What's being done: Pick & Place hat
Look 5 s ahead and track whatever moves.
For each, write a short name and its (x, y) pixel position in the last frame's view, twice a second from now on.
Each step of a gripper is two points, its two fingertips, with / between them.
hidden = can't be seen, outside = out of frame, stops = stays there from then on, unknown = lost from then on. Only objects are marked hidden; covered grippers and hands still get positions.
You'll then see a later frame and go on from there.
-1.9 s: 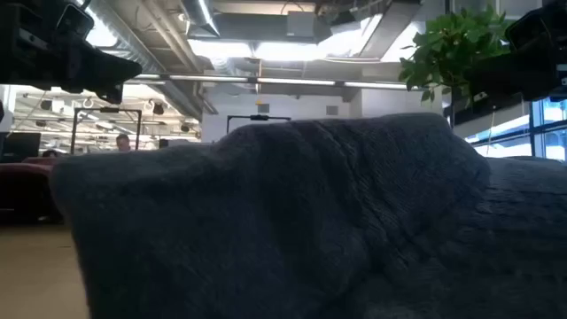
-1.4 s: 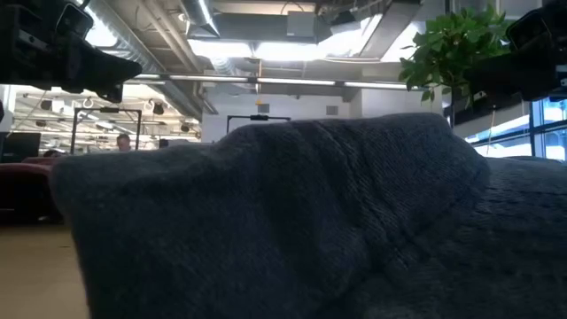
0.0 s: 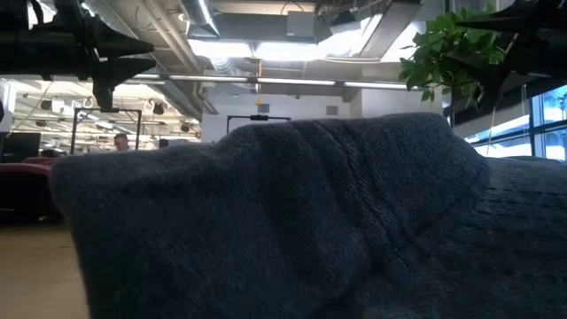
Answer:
dark blue cap: hidden hidden hidden hidden hidden hidden hidden hidden hidden (322, 56) (338, 85)
robot's left gripper: (156, 62)/(154, 50) (156, 63)/(154, 50) (156, 79)/(156, 67) (156, 84)/(156, 73) stops
robot's right gripper: (453, 24)/(440, 54) (435, 51)/(428, 73) (441, 152)/(428, 163) (440, 198)/(428, 203) (452, 209)/(438, 209) (464, 231)/(451, 228) (461, 227)/(458, 227) (423, 144)/(423, 148) (346, 20)/(347, 25) (332, 26)/(333, 29) (336, 68)/(339, 70)

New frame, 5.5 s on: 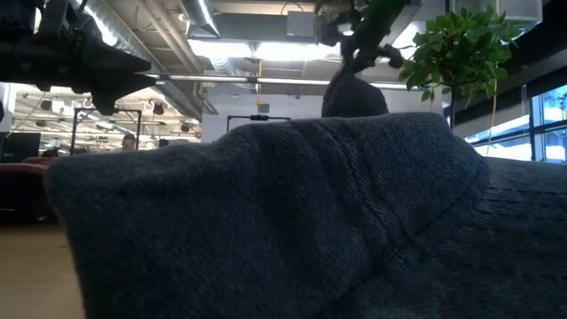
dark blue cap: (354, 115) (368, 125) (376, 131) hidden hidden hidden hidden hidden hidden hidden hidden
robot's right gripper: (343, 76)/(346, 77) (361, 85)/(365, 85) (371, 115)/(375, 114) (391, 116)/(395, 115) (390, 124)/(400, 119) (368, 106)/(388, 99) (306, 55)/(312, 67) outside outside outside outside

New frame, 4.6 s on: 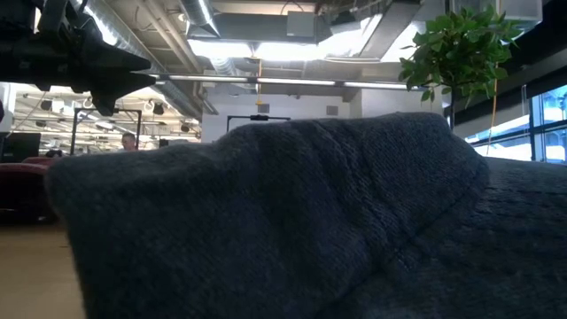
red cap: hidden hidden hidden (530, 22) (381, 11) (372, 7) (363, 3) (357, 1) (352, 1) (346, 1) (342, 1)
robot's left gripper: (154, 80)/(150, 67) (155, 75)/(150, 62) (155, 56)/(149, 41) (184, 15)/outside outside outside outside outside outside outside outside
robot's right gripper: outside outside outside outside (403, 0)/(403, 0) outside outside outside outside outside outside

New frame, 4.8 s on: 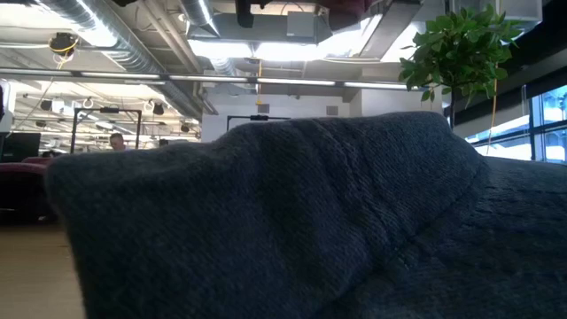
red cap: (342, 1) (342, 1) (276, 41) (214, 66) (160, 90) (136, 127) (128, 138) (123, 143) (117, 147) (114, 154) (113, 156)
robot's left gripper: outside outside outside (209, 20)/(210, 19) (172, 46)/(173, 45) (158, 95)/(159, 95) (135, 114)/(137, 115) (136, 114)/(138, 115) (132, 110)/(144, 114) (144, 64)/(155, 63) outside

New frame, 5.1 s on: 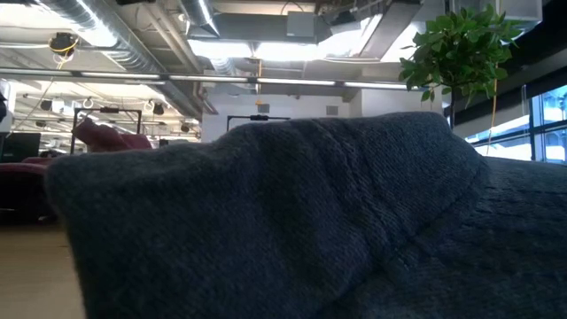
red cap: (49, 189) (49, 189) (49, 189) (49, 189) (49, 189) (58, 185) (81, 175) (186, 84) (174, 57) (162, 97) (149, 127)
robot's left gripper: (149, 3)/outside (117, 113)/(113, 105) (104, 166)/(100, 160) (122, 186)/(120, 185) (117, 213)/(110, 216) (123, 210)/(122, 210) (125, 147)/(125, 147) (189, 36)/(189, 36) (183, 19)/(183, 19) (179, 62)/(179, 62) (165, 100)/(165, 100)
robot's right gripper: outside outside outside outside/(386, 7) outside/(390, 11) outside/(392, 13) stops

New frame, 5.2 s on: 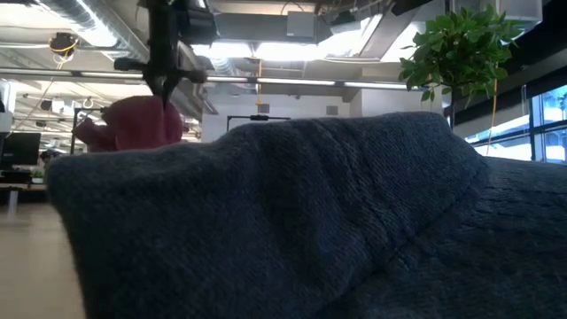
red cap: (144, 136) (139, 143) stops
dark blue cap: hidden hidden hidden hidden hidden hidden hidden hidden hidden (309, 142) (334, 105)
robot's left gripper: (163, 108)/(163, 108) (157, 116)/(160, 117) (150, 116)/(161, 118) (142, 79)/(155, 80) (183, 14)/(190, 3) outside outside outside outside outside outside
robot's right gripper: outside/(393, 14) outside/(393, 14) outside/(393, 14) outside/(387, 14) (315, 58)/(335, 75) (298, 170)/(321, 173) (290, 192)/(314, 195) (292, 209)/(313, 210) (306, 207)/(310, 207) (302, 105)/(306, 108) (331, 60)/(335, 62)

